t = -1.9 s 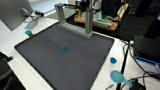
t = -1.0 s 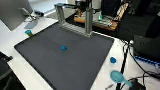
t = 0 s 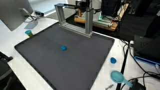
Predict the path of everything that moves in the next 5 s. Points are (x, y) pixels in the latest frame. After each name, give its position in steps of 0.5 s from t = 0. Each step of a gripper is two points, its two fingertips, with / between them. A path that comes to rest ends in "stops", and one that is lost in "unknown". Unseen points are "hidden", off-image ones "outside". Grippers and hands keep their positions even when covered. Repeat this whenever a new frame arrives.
gripper: outside outside/(84, 0) outside/(84, 1) (76, 2)/(84, 4) (76, 3)/(82, 5) (77, 4)/(82, 5) (77, 3)/(82, 5) (77, 3)/(82, 5) (76, 3)/(82, 5) (76, 3)/(81, 5) (75, 3)/(80, 5)

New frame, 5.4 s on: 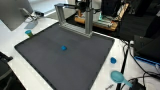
wooden roller with black grip block: (80, 13) (80, 12) (80, 12) (79, 12) (78, 12) (74, 13) (67, 21) (62, 32) (61, 34) (62, 35) (62, 37)
gripper: (76, 3)/(82, 5) (77, 2)/(83, 4) (78, 3)/(82, 4) (77, 3)/(82, 4) (77, 3)/(82, 4) (71, 1)/(76, 1) (62, 10)/(67, 11) (58, 23)/(62, 25) (57, 24)/(60, 26) (59, 26)/(62, 28) (60, 27)/(63, 29)

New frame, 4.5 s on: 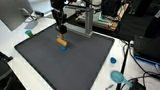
wooden roller with black grip block: (62, 35) (62, 37) (64, 38) (63, 38) (62, 38) (61, 38) (63, 38) (62, 36) (62, 37) (62, 39) (61, 40)
gripper: (58, 26)/(62, 28) (60, 27)/(63, 29) (61, 29)/(64, 31) (59, 28)/(62, 30) (59, 28)/(62, 30) (59, 29)/(62, 31) (60, 29)/(64, 32) (59, 27)/(63, 29) (59, 27)/(63, 29) (60, 30)/(64, 32) (59, 31)/(62, 33)

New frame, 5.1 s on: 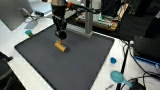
gripper: (59, 31)/(62, 34) (58, 33)/(61, 36) (56, 29)/(59, 31) (57, 29)/(60, 31) (59, 30)/(62, 33) (60, 30)/(63, 33) (60, 31)/(63, 34) (60, 31)/(63, 33) (61, 30)/(64, 33) (60, 30)/(62, 33) (60, 30)/(62, 33)

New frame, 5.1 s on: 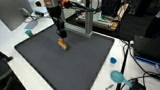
wooden roller with black grip block: (62, 39) (62, 39) (63, 39) (63, 39) (63, 39) (65, 37) (68, 34) (66, 34) (65, 31) (64, 29) (62, 27)
gripper: (60, 30)/(62, 33) (60, 30)/(63, 33) (60, 30)/(63, 33) (61, 30)/(64, 33) (61, 30)/(64, 32) (61, 30)/(64, 32) (63, 29)/(67, 30) (61, 25)/(65, 27) (60, 24)/(66, 24) stops

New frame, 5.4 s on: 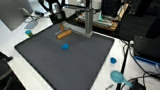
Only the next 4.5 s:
wooden roller with black grip block: (61, 25) (57, 25) (53, 26) (53, 27) (58, 30) (62, 34) (63, 37) (62, 39) (61, 39) (61, 38)
gripper: (55, 17)/(61, 15) (56, 18)/(61, 15) (46, 17)/(53, 15) (49, 20)/(55, 18) (56, 24)/(61, 22) (58, 27)/(62, 24) (60, 32)/(64, 29) (57, 34)/(62, 31) (56, 33)/(61, 30) (55, 33)/(60, 30)

